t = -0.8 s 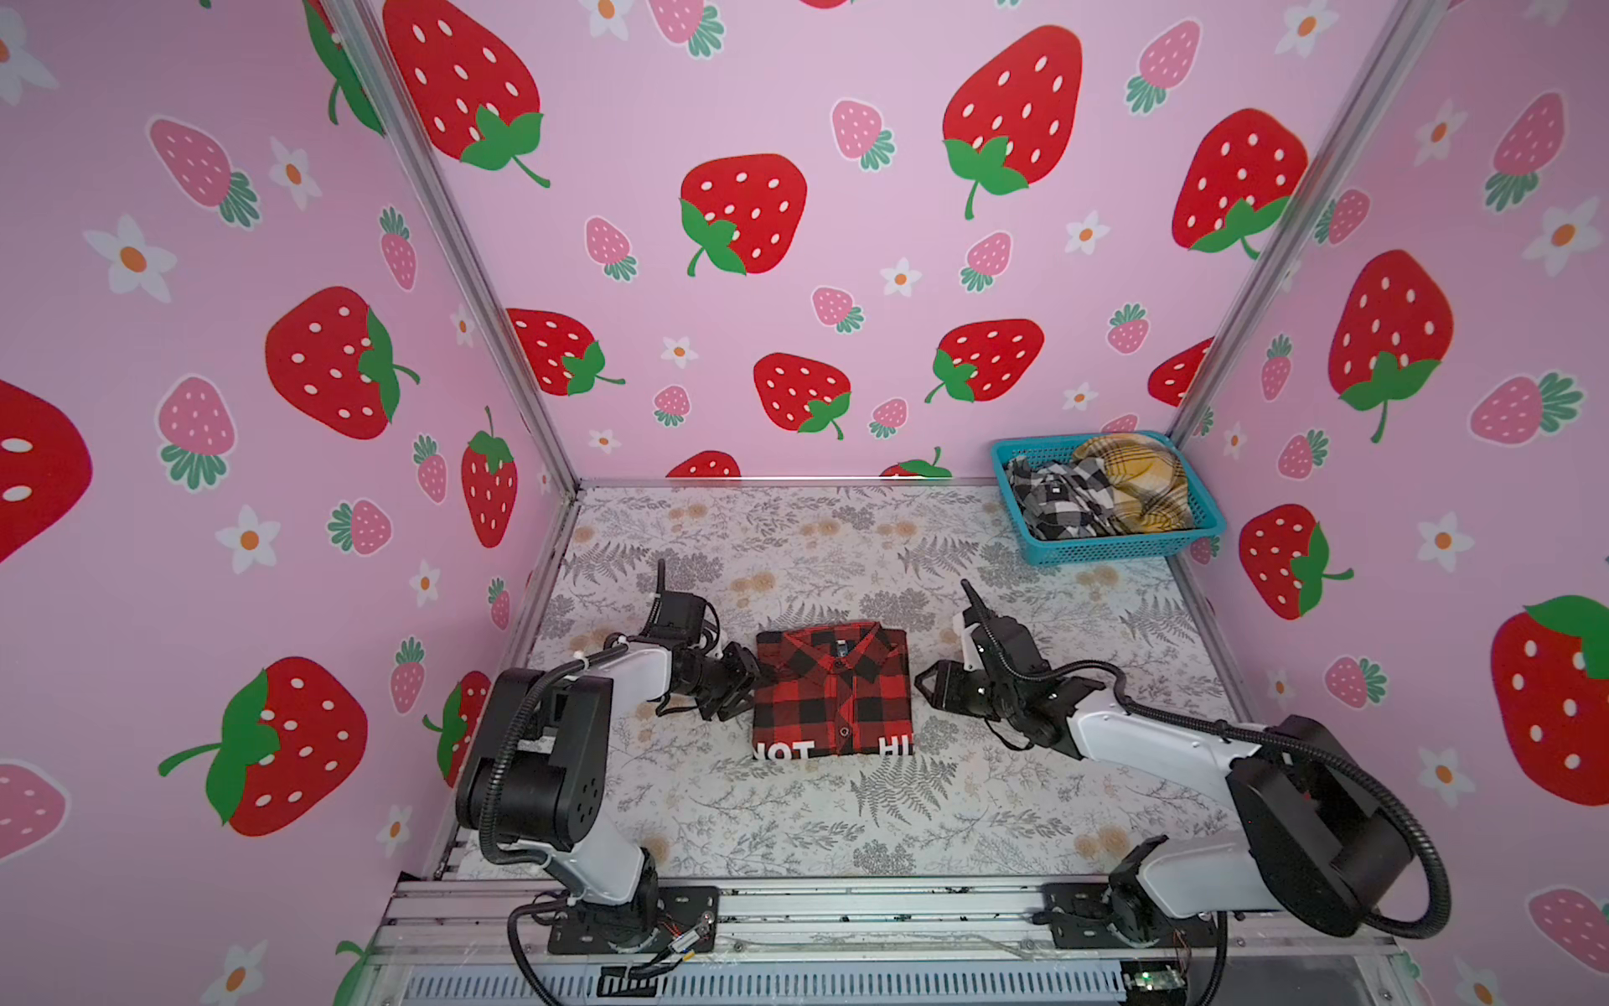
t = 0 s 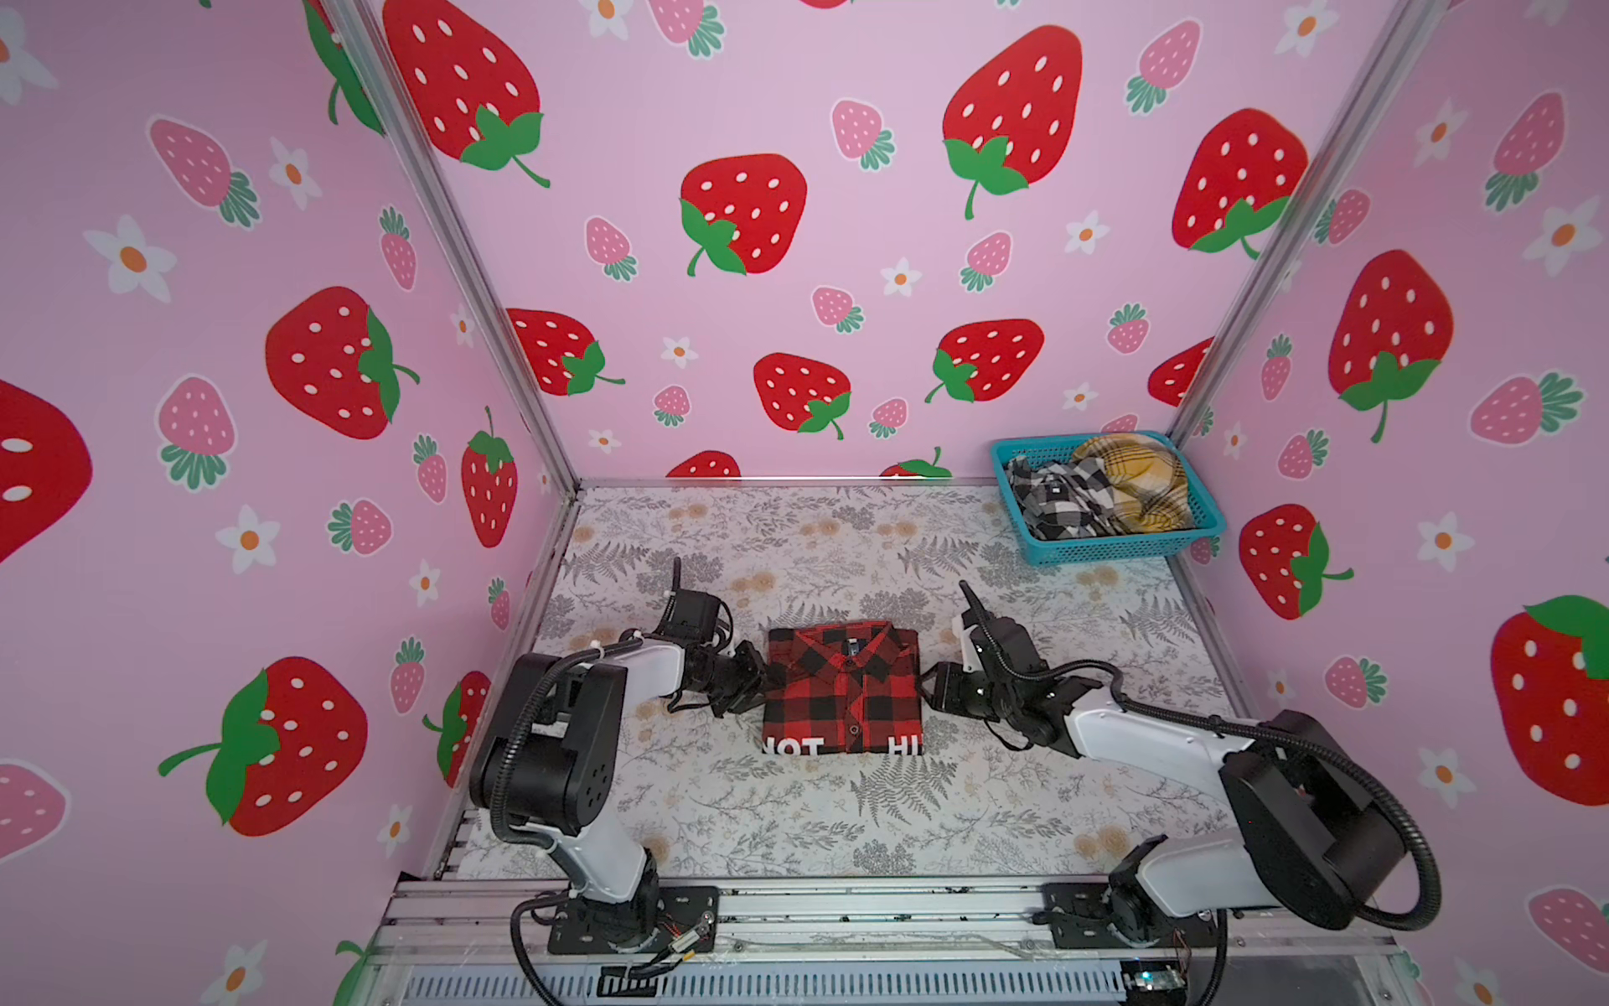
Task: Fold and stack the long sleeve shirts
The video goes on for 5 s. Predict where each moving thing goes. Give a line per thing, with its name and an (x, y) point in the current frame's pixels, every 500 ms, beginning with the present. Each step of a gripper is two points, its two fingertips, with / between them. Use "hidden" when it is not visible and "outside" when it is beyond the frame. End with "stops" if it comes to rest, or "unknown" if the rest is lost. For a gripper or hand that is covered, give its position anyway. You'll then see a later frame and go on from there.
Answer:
red and black plaid shirt: (842, 689) (846, 689) (850, 689) (850, 689) (780, 666) (694, 636) (621, 629) (606, 606) stops
robot's left gripper: (773, 695)/(783, 685) (777, 695)/(792, 682) (785, 694)/(792, 687) (790, 690)/(792, 689) (758, 668)/(760, 667) (628, 629)/(630, 628) (556, 634)/(558, 633) (549, 610)/(552, 610) (509, 575)/(537, 563) (544, 602)/(544, 602) (536, 621)/(557, 607)

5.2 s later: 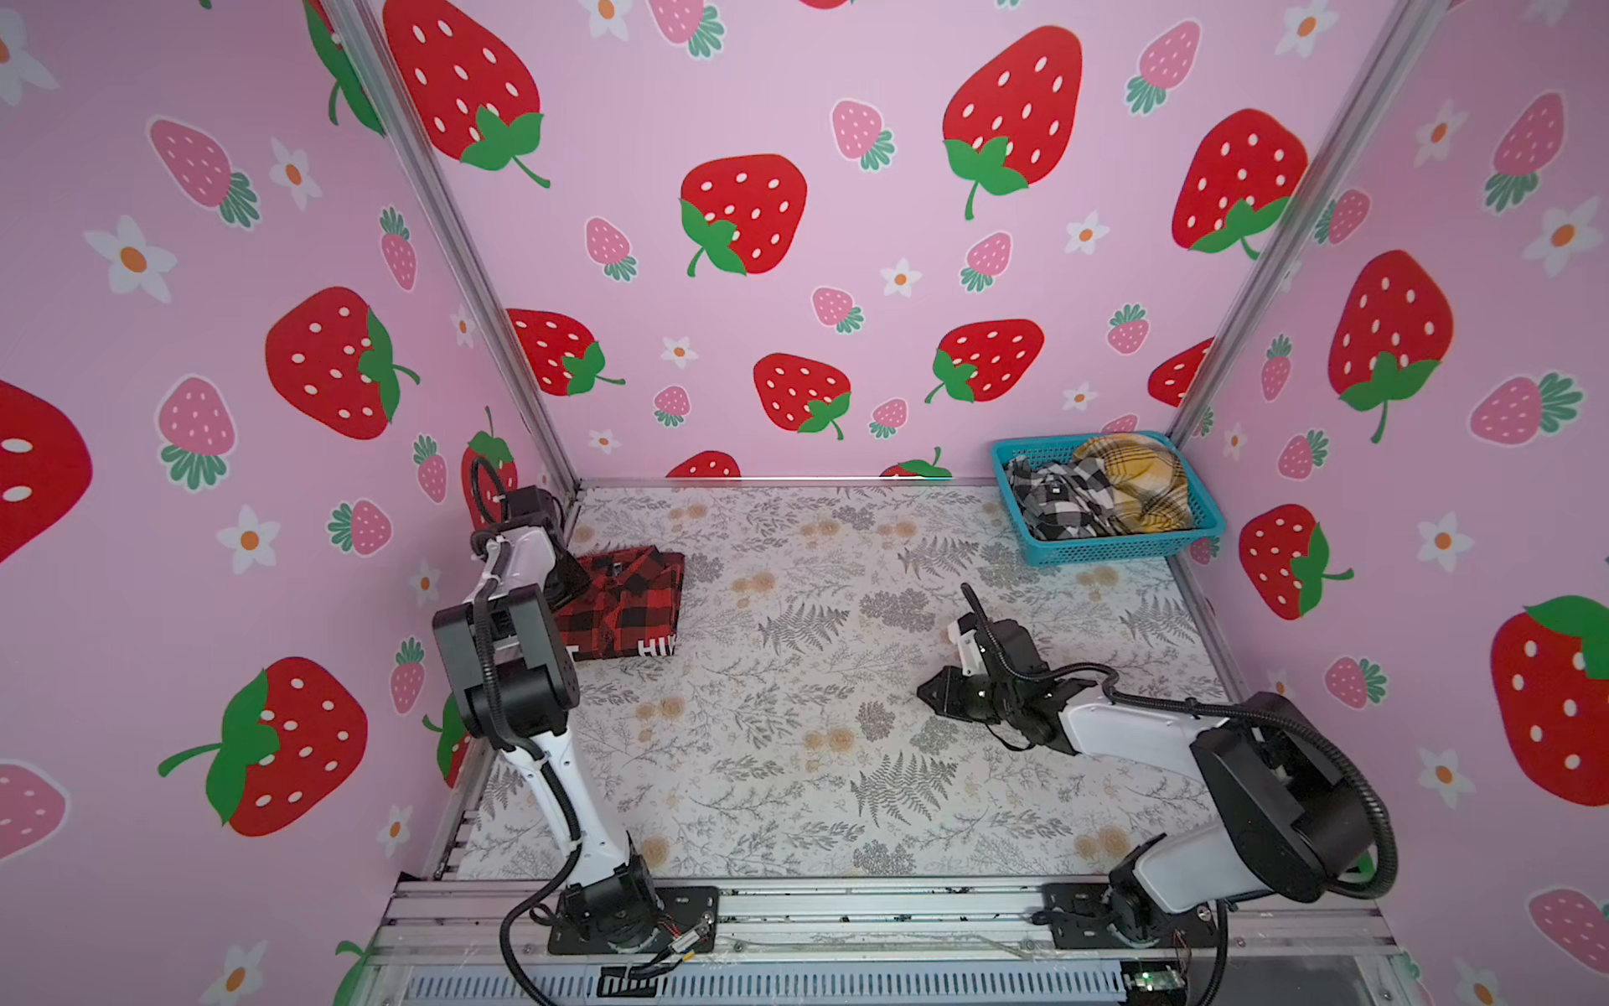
robot's left gripper: (546, 610)/(570, 594) (632, 608)/(664, 592) (676, 577)/(728, 567) (624, 630)/(686, 617) (623, 635)/(680, 622) (632, 628)/(689, 619) stops
robot's right gripper: (918, 691)/(923, 693) (915, 686)/(933, 693) (1032, 557)/(1074, 573) (1126, 620)/(1189, 664) (1102, 627)/(1164, 654) (1070, 606)/(1131, 617) stops

